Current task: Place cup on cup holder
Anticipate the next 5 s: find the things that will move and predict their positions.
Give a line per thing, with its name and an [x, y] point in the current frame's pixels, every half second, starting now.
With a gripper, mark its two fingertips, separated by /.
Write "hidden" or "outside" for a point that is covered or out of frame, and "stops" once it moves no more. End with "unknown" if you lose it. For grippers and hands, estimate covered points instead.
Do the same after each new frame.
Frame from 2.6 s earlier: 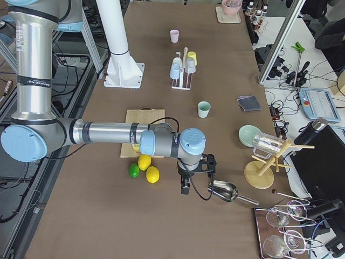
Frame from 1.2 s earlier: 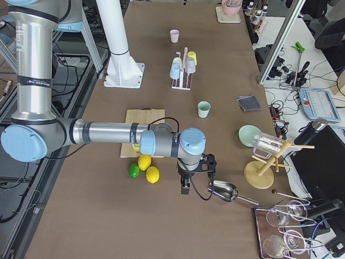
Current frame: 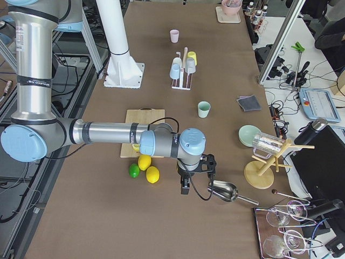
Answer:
robot's left gripper: [185, 0]/[184, 5] [185, 0]/[184, 5] [186, 1]/[184, 5] [186, 3]/[184, 8] [189, 6]/[186, 11] [188, 12]/[185, 16] [192, 10]/[189, 15] [192, 20]/[187, 25] [189, 28]/[183, 33] [185, 30]/[178, 34] [182, 31]/[176, 35]
robot's right gripper: [184, 171]/[184, 190] [184, 171]/[184, 190] [184, 171]/[184, 190] [184, 171]/[184, 190] [187, 168]/[187, 187] [194, 158]/[197, 176] [197, 137]/[200, 153] [200, 110]/[203, 124] [206, 101]/[210, 113] [222, 100]/[226, 112] [223, 104]/[228, 115]

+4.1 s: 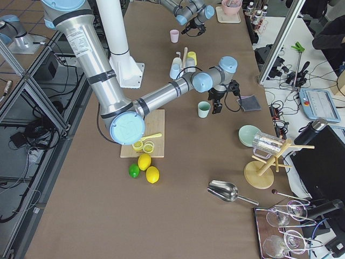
robot's left gripper: [187, 29]/[182, 33] [184, 30]/[177, 34] [182, 32]/[176, 36] [182, 33]/[176, 37] [179, 34]/[174, 38] [177, 33]/[173, 38] [176, 33]/[172, 37] [175, 33]/[171, 37] [174, 32]/[170, 37] stops
robot's right gripper: [209, 101]/[214, 113] [224, 101]/[228, 112] [221, 104]/[226, 114] [215, 103]/[219, 114] [213, 105]/[217, 116] [210, 106]/[213, 117] [208, 108]/[210, 119] [206, 107]/[208, 118] [203, 108]/[204, 118] [202, 108]/[203, 118] [200, 109]/[201, 117]

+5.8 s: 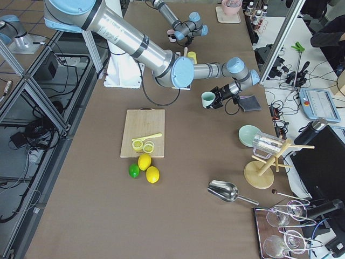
mint green cup: [208, 100] [215, 94] [222, 90] [223, 90] [222, 87] [220, 81] hidden hidden hidden hidden [198, 56]
pink cup: [171, 36] [173, 34] [176, 32] [181, 31] [183, 31] [181, 32] [180, 35] [179, 39] [178, 43] stops
robot's left gripper: [171, 32]/[168, 36] [172, 31]/[169, 34] [175, 30]/[170, 32] [180, 31]/[175, 33] [187, 33]/[181, 35] [186, 34]/[180, 37] [183, 40]/[177, 43] [183, 43]/[178, 47] [182, 46]/[176, 50] stops
robot's right gripper: [205, 100]/[206, 107] [210, 92]/[213, 100] [220, 90]/[224, 98] [222, 88]/[228, 96] [222, 86]/[229, 93] [220, 77]/[228, 83] [215, 64]/[224, 69] [212, 51]/[221, 56] [207, 51]/[216, 56] [201, 48]/[210, 54] [197, 49]/[205, 54]

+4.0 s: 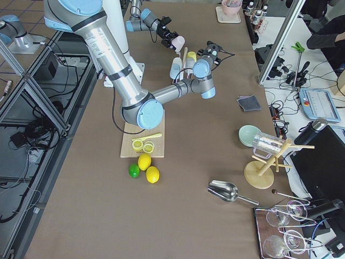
mint green cup: hidden hidden [198, 56] [197, 57] [195, 58] [194, 60] [193, 61] [192, 63] [191, 65] [191, 68] [190, 71]
pink cup: [178, 43] [179, 44] [179, 44] [180, 45] [182, 46] [182, 47] [182, 47] [178, 52] [177, 54] stops
robot's left gripper: [182, 46]/[176, 50] [182, 45]/[177, 50] [183, 46]/[178, 50] [184, 47]/[179, 51] [184, 48]/[180, 53] [185, 49]/[180, 53] [185, 49]/[180, 53] [185, 48]/[179, 53] [185, 46]/[179, 52] [189, 41]/[183, 46] [205, 30]/[199, 36]
robot's right gripper: [207, 51]/[216, 56] [202, 49]/[210, 54] [197, 49]/[205, 54] [194, 52]/[202, 57] [193, 53]/[200, 58] [192, 54]/[200, 59] [191, 55]/[199, 60] [190, 56]/[198, 61] [188, 56]/[200, 63] [193, 56]/[205, 63] [203, 60]/[214, 68]

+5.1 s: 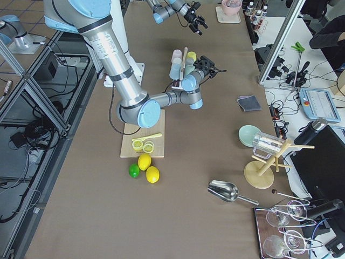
robot's left gripper: [207, 28]/[202, 35] [212, 18]/[210, 23] [204, 6]/[206, 10] outside/[199, 4] outside/[196, 3] outside/[194, 2] outside/[191, 2] outside/[186, 0] stops
robot's right gripper: [204, 61]/[215, 69] [215, 66]/[225, 75] [219, 78]/[226, 87] [215, 86]/[219, 97] [200, 110]/[205, 121] [195, 131]/[201, 144] [191, 157]/[195, 175] [186, 168]/[188, 187] [183, 171]/[185, 191] stops

